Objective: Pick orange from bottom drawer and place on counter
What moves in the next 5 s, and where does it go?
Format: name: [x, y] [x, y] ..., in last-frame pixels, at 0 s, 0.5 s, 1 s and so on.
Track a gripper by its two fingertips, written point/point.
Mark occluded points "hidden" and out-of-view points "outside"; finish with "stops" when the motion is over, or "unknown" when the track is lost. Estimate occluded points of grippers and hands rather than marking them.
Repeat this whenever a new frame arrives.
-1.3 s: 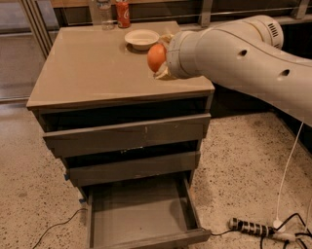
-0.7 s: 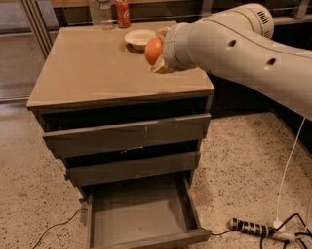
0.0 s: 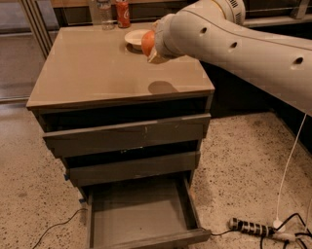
orange: [155, 44] [154, 48] [152, 57] [150, 65] [149, 65] [147, 62] [147, 61] [142, 64] [141, 66] [142, 64] [139, 63]
robot gripper: [148, 61]/[154, 27] [147, 64]/[152, 31] [146, 73]/[149, 41] [144, 81]/[147, 49] [143, 81]/[146, 49] [141, 77]/[145, 47] [142, 76]/[146, 46] [139, 80]/[142, 50] [136, 81]/[140, 52] [136, 79]/[140, 49] [133, 78]/[137, 49]

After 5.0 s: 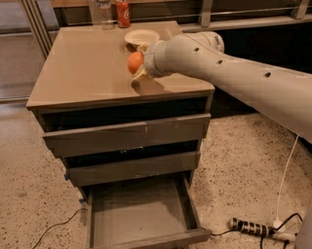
orange: [139, 63] [139, 64] [138, 64] [137, 64] [135, 65] [132, 67] [131, 68] [130, 70] stops
robot gripper: [133, 78]/[137, 49] [132, 79]/[137, 50] [131, 79]/[136, 50] [129, 79]/[135, 51] [127, 79]/[134, 52] [125, 80]/[132, 54] [123, 81]/[132, 56] [122, 81]/[132, 58] stops

